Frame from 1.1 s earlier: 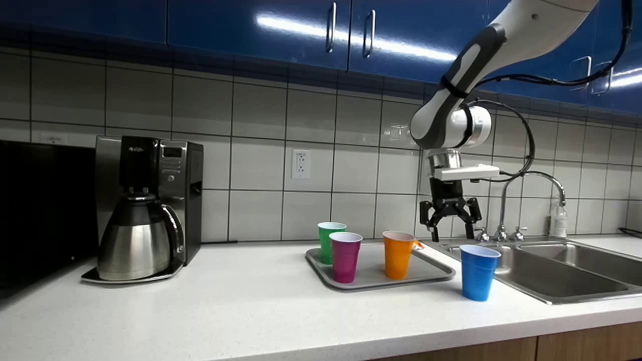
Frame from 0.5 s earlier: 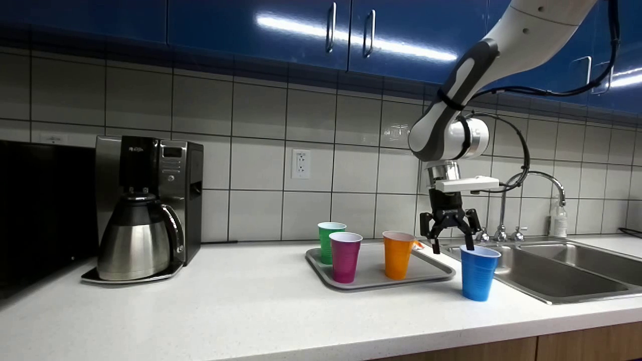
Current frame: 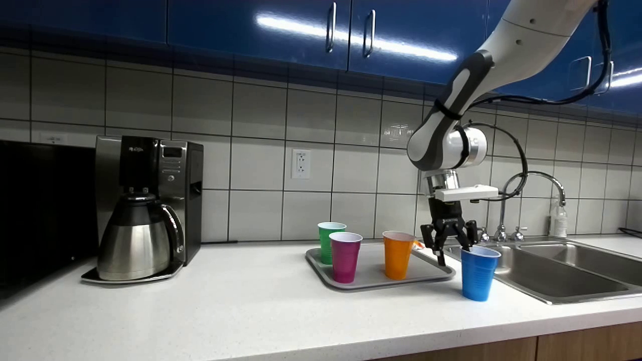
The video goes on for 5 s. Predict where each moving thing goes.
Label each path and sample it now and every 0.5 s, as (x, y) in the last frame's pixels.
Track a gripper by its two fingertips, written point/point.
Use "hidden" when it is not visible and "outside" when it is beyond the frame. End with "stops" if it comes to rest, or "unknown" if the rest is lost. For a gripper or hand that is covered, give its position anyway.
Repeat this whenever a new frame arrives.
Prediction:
blue plastic cup: (478, 273) (473, 272) (465, 258) (457, 243) (454, 232) (448, 231) (438, 233) (429, 235) (418, 238) stops
gripper: (467, 262)/(444, 266) (459, 268)/(453, 269) (453, 260)/(451, 260) (445, 237)/(444, 237) (443, 226)/(441, 226) (438, 225)/(436, 226) (428, 226)/(426, 226) (417, 229)/(416, 229) (407, 232)/(406, 232) stops

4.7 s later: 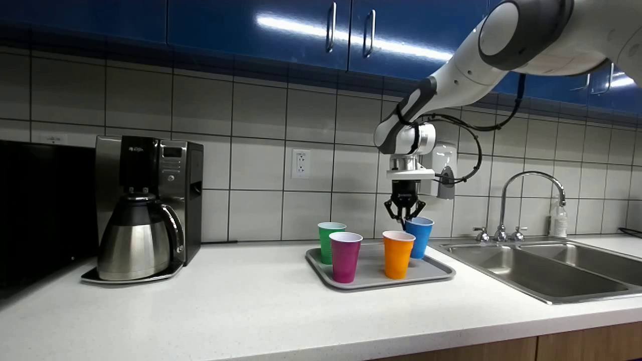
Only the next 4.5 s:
gripper: (407, 231)/(405, 231) (408, 237)/(406, 237) (414, 239)/(406, 239) (424, 235)/(401, 235) (422, 227)/(395, 228) (419, 215)/(392, 217) (427, 212)/(400, 215) (435, 215)/(407, 218) (450, 217)/(421, 221) (474, 215)/(442, 220)

